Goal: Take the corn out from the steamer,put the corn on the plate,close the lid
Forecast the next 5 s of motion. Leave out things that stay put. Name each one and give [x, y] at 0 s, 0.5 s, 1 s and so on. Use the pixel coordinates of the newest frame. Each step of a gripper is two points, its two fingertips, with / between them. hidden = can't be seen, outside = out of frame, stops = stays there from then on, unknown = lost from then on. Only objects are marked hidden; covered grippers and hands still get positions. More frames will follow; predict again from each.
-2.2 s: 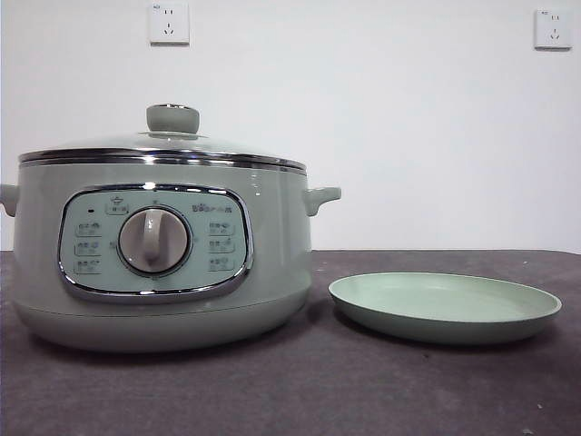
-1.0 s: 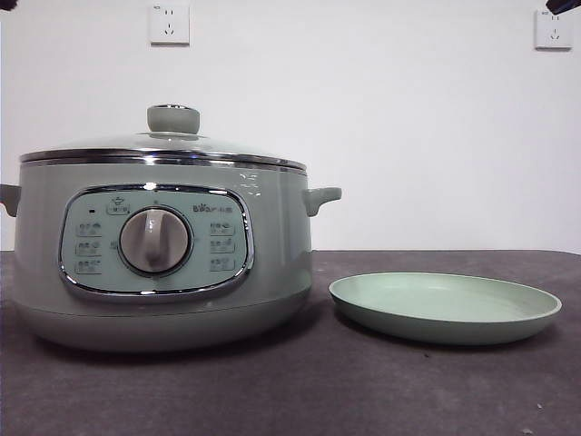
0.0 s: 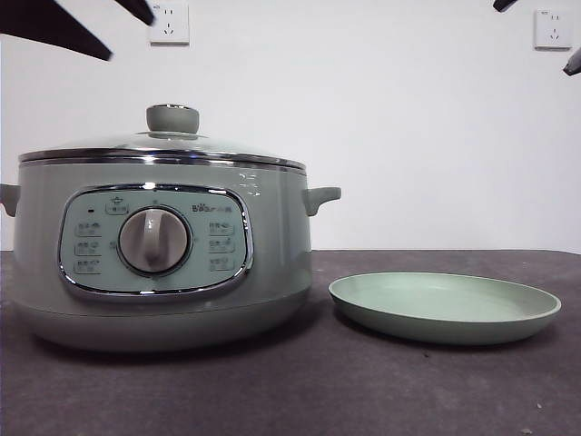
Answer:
glass steamer lid with knob: [163, 147] [163, 147] [164, 145] [139, 90] [95, 0] hidden [10, 0] [5, 0] [17, 0] [48, 0] [64, 0]
yellow corn cob: hidden hidden hidden hidden hidden hidden hidden hidden [260, 98] [391, 74] [434, 169]
left gripper: [111, 57]/[152, 22] [151, 105]/[199, 85] [153, 129]/[202, 119] [153, 127]/[198, 121] outside outside outside outside outside outside outside
right gripper: [497, 8]/[566, 73] [497, 8]/[566, 73] [492, 5]/[559, 69] [413, 5]/[478, 70] [247, 46]/[318, 101] [162, 145]/[242, 172] [158, 214]/[225, 229] [177, 201]/[217, 198] [240, 106]/[276, 95] [368, 82]/[403, 66] [410, 181]/[443, 162]

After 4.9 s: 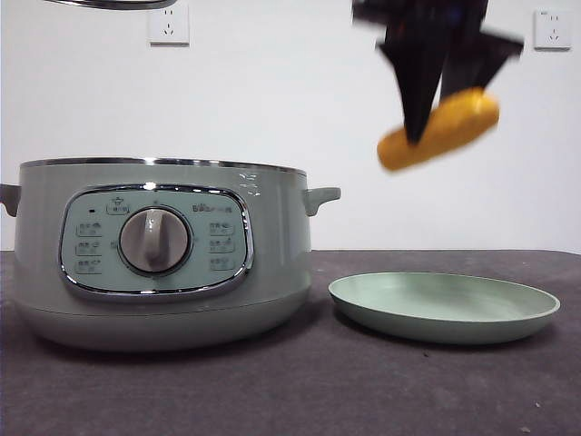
glass steamer lid with knob: [64, 0] [64, 0] [66, 0] [75, 0] [87, 0] [115, 40] [139, 91] [159, 133] [166, 148] stops
yellow corn cob: [438, 130] [425, 265] [443, 279] [455, 293] stops
left gripper: outside outside outside outside outside [116, 38]/[163, 32] [128, 67]/[175, 61] [148, 115]/[193, 109] [152, 133]/[208, 125] outside outside
right gripper: [413, 144]/[447, 123] [403, 273]/[434, 259] [421, 285]/[454, 273] [428, 306]/[470, 291] [417, 263]/[489, 259] [429, 148]/[510, 156] [443, 86]/[525, 101] [452, 64]/[534, 81] [456, 57]/[539, 76] [484, 42]/[527, 53] outside

